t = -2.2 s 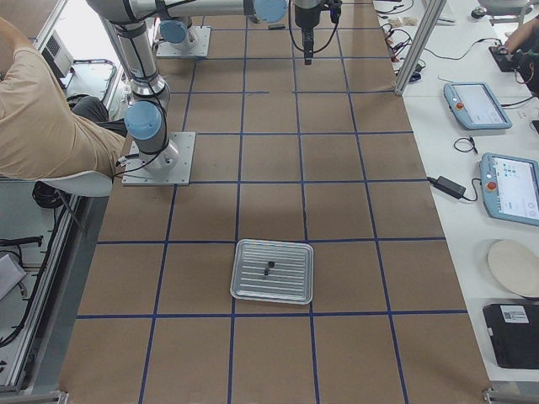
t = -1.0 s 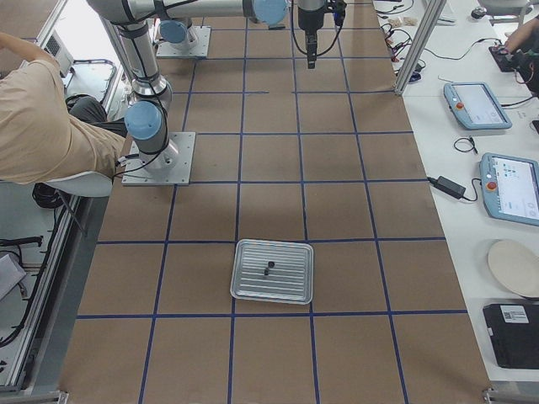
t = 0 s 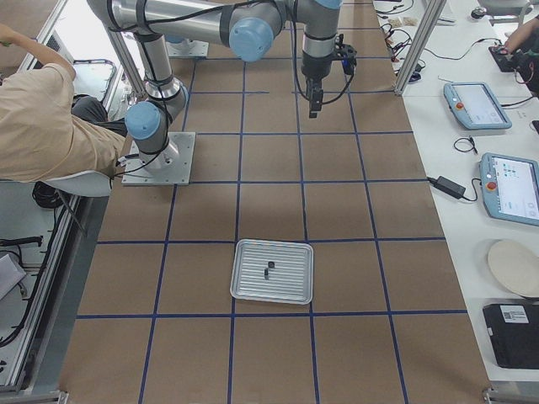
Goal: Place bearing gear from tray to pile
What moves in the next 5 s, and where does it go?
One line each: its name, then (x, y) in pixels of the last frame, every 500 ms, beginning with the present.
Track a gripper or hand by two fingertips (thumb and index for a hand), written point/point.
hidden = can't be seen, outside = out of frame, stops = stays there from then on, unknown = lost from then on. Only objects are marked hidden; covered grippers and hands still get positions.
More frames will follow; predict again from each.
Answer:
small black bearing gear: (266, 272) (266, 272) (266, 272) hidden hidden hidden (274, 285) (279, 250) hidden hidden hidden
human hand on the left: (3, 41)/(0, 30) (16, 44)/(14, 35) (25, 44)/(23, 36) (27, 40)/(24, 32) outside outside outside (20, 50)/(21, 44) (20, 50)/(20, 43) (18, 48)/(19, 41) (17, 47)/(17, 39)
robot's right gripper: (307, 111)/(310, 132) (288, 206)/(295, 234) (273, 261)/(282, 289) (268, 266)/(275, 291) (266, 267)/(273, 289) (266, 270)/(271, 284) (266, 274)/(269, 281) (269, 237)/(271, 244) (285, 161)/(286, 167) (293, 104)/(292, 108) (297, 83)/(295, 87)

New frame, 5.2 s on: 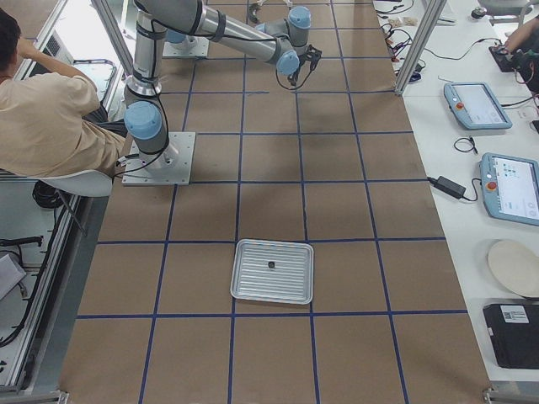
small black bearing gear: hidden (280, 92) hidden hidden (280, 92) (280, 93) (280, 94) (281, 93) (285, 73) (290, 54) (294, 36)
small black bearing gear: (271, 264) (271, 264) (271, 264) (271, 264) (271, 264) hidden hidden hidden hidden hidden (285, 169)
human hand on the left: (17, 46)/(17, 38) outside outside (7, 56)/(3, 47) outside outside outside outside outside outside (58, 67)/(57, 58)
robot's left gripper: outside outside outside (300, 10)/(301, 19) (296, 53)/(297, 64) (287, 77)/(289, 90) (280, 85)/(284, 98) (280, 90)/(281, 98) (283, 88)/(283, 92) (293, 57)/(293, 60) (290, 24)/(290, 26)
robot's right gripper: (294, 81)/(292, 85) (296, 79)/(293, 88) (308, 84)/(306, 101) (300, 138)/(301, 159) (291, 210)/(297, 233) (277, 248)/(284, 271) (270, 252)/(276, 273) (271, 258)/(274, 270) (270, 259)/(272, 265) (281, 209)/(282, 215) (289, 143)/(288, 148)

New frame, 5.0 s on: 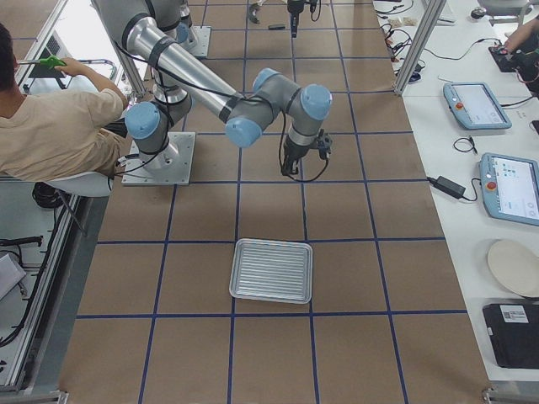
small black bearing gear: (285, 173) (289, 130) (293, 90) (294, 90) (295, 91) (296, 91) (296, 91) (296, 92) hidden hidden hidden
human hand on the left: (56, 67)/(54, 59) (82, 60)/(82, 52) (106, 53)/(108, 45) (98, 49)/(101, 41) (90, 46)/(94, 37) (88, 46)/(91, 36) (90, 47)/(92, 38) (91, 47)/(92, 38) outside outside outside
robot's left gripper: (291, 26)/(291, 29) (281, 12)/(281, 15) (281, 10)/(279, 16) (288, 8)/(287, 17) (286, 21)/(286, 31) (292, 45)/(294, 56) (300, 68)/(301, 80) (296, 82)/(296, 94) (295, 88)/(295, 96) (297, 88)/(297, 93) (300, 82)/(299, 85)
robot's right gripper: (288, 149)/(287, 154) (293, 99)/(291, 104) (294, 87)/(292, 91) (300, 83)/(296, 89) (321, 68)/(314, 83) (316, 64)/(313, 81) (301, 63)/(299, 81) (303, 62)/(302, 80) (305, 60)/(306, 77) stops

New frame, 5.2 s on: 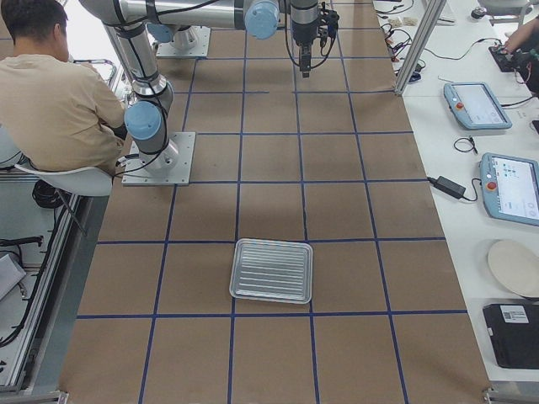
robot's left gripper: (302, 68)/(302, 71) (299, 34)/(298, 37) (289, 15)/(288, 18) (286, 15)/(285, 17) (288, 11)/(285, 17) (302, 3)/(298, 11) (302, 4)/(300, 13) outside outside stops

